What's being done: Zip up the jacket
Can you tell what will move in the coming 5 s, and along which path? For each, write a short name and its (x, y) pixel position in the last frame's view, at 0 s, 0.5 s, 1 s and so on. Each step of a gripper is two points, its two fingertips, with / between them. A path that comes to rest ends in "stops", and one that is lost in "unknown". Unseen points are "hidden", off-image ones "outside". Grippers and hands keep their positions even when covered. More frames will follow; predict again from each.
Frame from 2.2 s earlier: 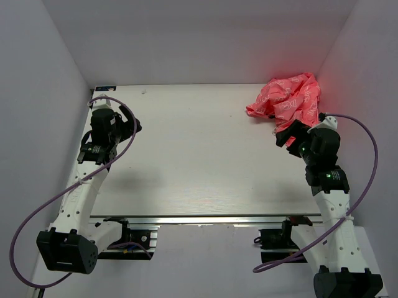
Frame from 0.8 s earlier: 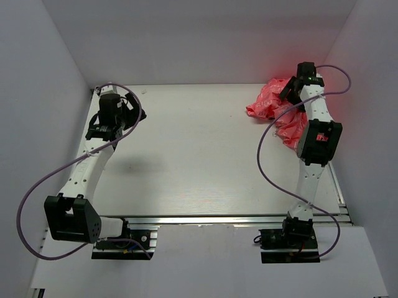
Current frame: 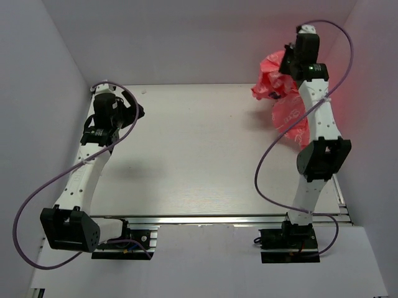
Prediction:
pink hooded jacket: (288, 97) (215, 142) (208, 142) (208, 142) (209, 140) (200, 125) (196, 122) (189, 141) (183, 156) stops
robot's left gripper: (122, 117)/(140, 107) (114, 121)/(133, 111) (143, 141)/(161, 136) (170, 180)/(187, 182) (180, 172)/(180, 172) (175, 116)/(175, 116) (131, 18)/(131, 18) (152, 42)/(152, 42) (153, 102)/(165, 97) (138, 100)/(155, 91) (143, 141)/(161, 134)
robot's right gripper: (281, 66)/(281, 66) (206, 161)/(222, 153) (213, 154)/(229, 143) (217, 196)/(230, 184) (224, 188)/(228, 186) (234, 130)/(234, 130) (306, 64)/(306, 64) (271, 89)/(271, 89) (223, 146)/(239, 143) (226, 148)/(242, 145) (191, 206)/(198, 191)

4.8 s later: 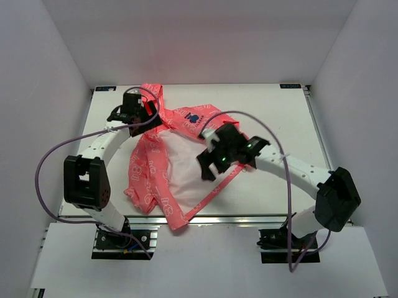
pink hooded jacket: (182, 156) (182, 155) (184, 148) (187, 146) (190, 148) (190, 148) (198, 139) (203, 135) stops
robot's left gripper: (143, 131)/(160, 123) (143, 143)/(159, 135) (145, 136)/(157, 131) (146, 122)/(157, 116) (145, 118)/(160, 109) (165, 165)/(182, 157) (164, 138)/(180, 131) (162, 126)/(178, 122) (153, 143)/(171, 136) (158, 152)/(175, 146) (161, 152)/(178, 146)
robot's right gripper: (202, 178)/(214, 166) (185, 232)/(187, 214) (190, 189)/(190, 189) (236, 175)/(237, 175) (215, 158)/(233, 150) (222, 129)/(239, 128) (231, 151)/(244, 151) (238, 152)/(255, 151) (230, 177)/(243, 172) (224, 173)/(224, 173) (220, 189)/(224, 189)

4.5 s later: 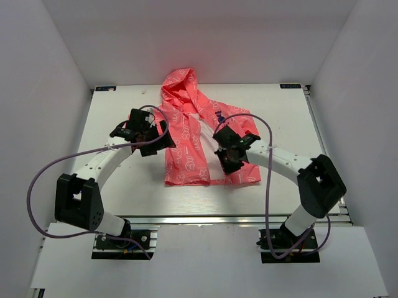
pink hooded jacket: (202, 135) (201, 136) (200, 136) (199, 137) (199, 136) (199, 136) (199, 136) (199, 136) (198, 136) (197, 140) (197, 147)
robot's left gripper: (158, 152)/(175, 146) (161, 152)/(178, 146) (162, 155)/(179, 149) (161, 156)/(178, 150) (164, 161)/(181, 156) (188, 170)/(207, 170) (194, 182)/(211, 183) (203, 181)/(205, 181) (206, 175)/(206, 175) (207, 168)/(207, 168) (204, 155)/(204, 155)
robot's right gripper: (226, 174)/(226, 174) (220, 189)/(224, 189) (215, 189)/(224, 186) (213, 195)/(224, 191) (218, 194)/(218, 194) (227, 185)/(227, 185) (231, 184)/(231, 184) (230, 185)/(230, 185) (222, 177)/(222, 177) (213, 172)/(213, 172) (209, 162)/(209, 162)

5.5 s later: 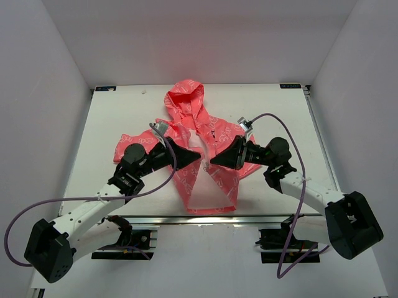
robot's right gripper: (210, 159)/(210, 159) (211, 158)/(211, 158) (211, 158)/(211, 158) (211, 156)/(211, 156) (210, 156)/(210, 156) (211, 158)/(211, 158) (211, 158)/(211, 158) (210, 155)/(210, 155) (208, 149)/(208, 149) (207, 151)/(207, 151) (211, 161)/(217, 157)

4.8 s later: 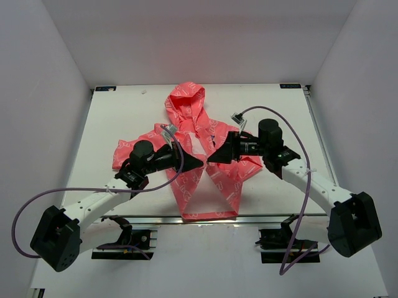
robot's left gripper: (203, 162)/(203, 162) (203, 161)/(203, 161) (202, 163)/(202, 163) (201, 162)/(201, 162) (200, 163)/(200, 163) (200, 163)/(200, 163) (199, 163)/(199, 163) (199, 163)/(199, 163) (200, 164)/(200, 164) (199, 169)/(199, 169) (197, 171)/(197, 171)
robot's right gripper: (208, 159)/(213, 156) (215, 172)/(222, 168) (202, 176)/(208, 172) (198, 174)/(204, 170) (200, 176)/(205, 173) (200, 173)/(203, 171) (198, 175)/(202, 173) (198, 172)/(201, 171) (200, 170)/(200, 170) (199, 168)/(199, 168) (199, 162)/(199, 162)

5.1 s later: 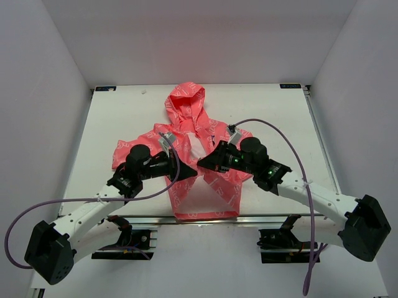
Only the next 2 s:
pink hooded jacket: (193, 155) (193, 157) (192, 152) (190, 147) (188, 144)
robot's left gripper: (197, 173)/(197, 173) (190, 186)/(190, 186) (187, 194)/(187, 194) (181, 193)/(192, 189) (166, 149)/(184, 143)
robot's right gripper: (198, 162)/(198, 162) (191, 146)/(191, 146) (194, 104)/(194, 104) (182, 100)/(187, 101) (219, 99)/(231, 100)

